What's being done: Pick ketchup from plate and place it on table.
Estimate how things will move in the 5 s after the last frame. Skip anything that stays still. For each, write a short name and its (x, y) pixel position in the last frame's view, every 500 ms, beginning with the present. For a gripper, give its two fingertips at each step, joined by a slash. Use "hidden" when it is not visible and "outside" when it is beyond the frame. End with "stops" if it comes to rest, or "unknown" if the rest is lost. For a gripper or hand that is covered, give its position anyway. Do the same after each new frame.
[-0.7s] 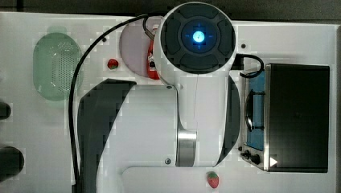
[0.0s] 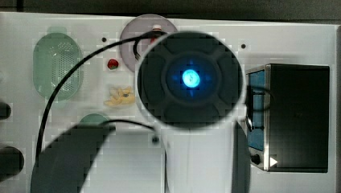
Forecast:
red ketchup bottle: (156, 54) hidden hidden hidden (153, 53) (149, 47) (151, 36) (162, 34) (187, 63) (184, 78) (181, 93)
gripper: (190, 116)/(161, 86) (178, 88)/(151, 74) (174, 81)/(150, 75) (169, 64)/(147, 62) (167, 68)/(147, 67) (164, 63)/(149, 62) (167, 58)/(151, 57) (181, 59)/(160, 55) (201, 93)/(180, 86) (200, 122)/(184, 115) (189, 119)/(172, 113)

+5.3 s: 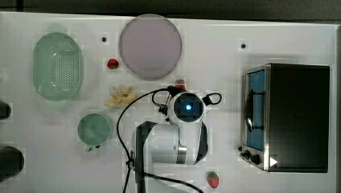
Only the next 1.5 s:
gripper: (189, 119)/(168, 112) (195, 114)/(171, 101) (192, 99)/(166, 79) (196, 111)/(166, 87)

